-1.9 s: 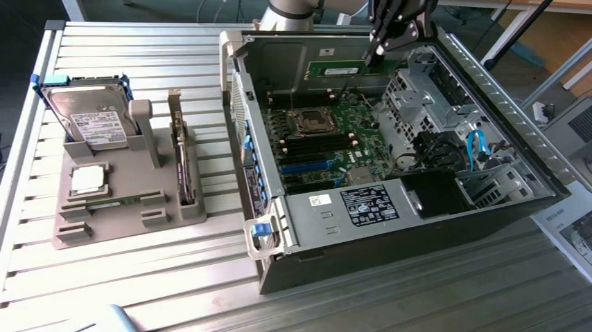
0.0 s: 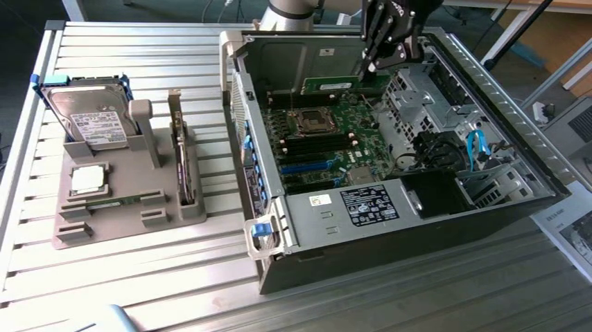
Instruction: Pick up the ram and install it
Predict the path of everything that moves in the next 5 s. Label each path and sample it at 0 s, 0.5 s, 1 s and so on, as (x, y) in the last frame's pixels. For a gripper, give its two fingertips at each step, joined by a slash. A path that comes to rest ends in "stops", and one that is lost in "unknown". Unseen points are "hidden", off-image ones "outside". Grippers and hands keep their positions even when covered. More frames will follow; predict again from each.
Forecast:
green RAM stick: (344, 84) (343, 87) (341, 90) (340, 93) (339, 95) (339, 96) (339, 97) (337, 101) (336, 106) (334, 110) (332, 115)
black robot gripper: (365, 82)/(364, 78) (364, 85)/(362, 81) (363, 88)/(361, 84) (362, 91)/(360, 87) (361, 93)/(359, 89) (361, 94)/(359, 91) (361, 95)/(359, 91) (359, 99)/(357, 95) (357, 104)/(355, 100) (355, 108)/(354, 105) (354, 113)/(352, 110)

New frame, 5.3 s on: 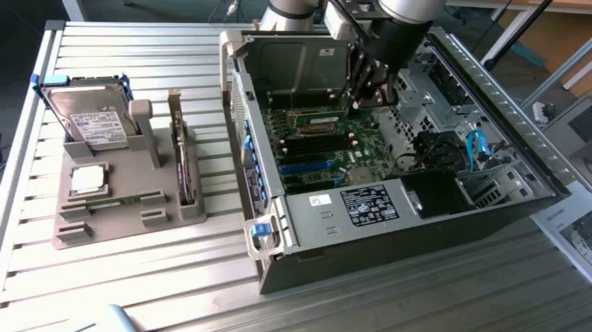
green RAM stick: (331, 118) (329, 124) (328, 129) (326, 134) (324, 139) stops
black robot gripper: (352, 116)/(351, 113) (350, 122)/(348, 118) (348, 127)/(346, 124) (346, 132)/(345, 128) (344, 136)/(342, 133) stops

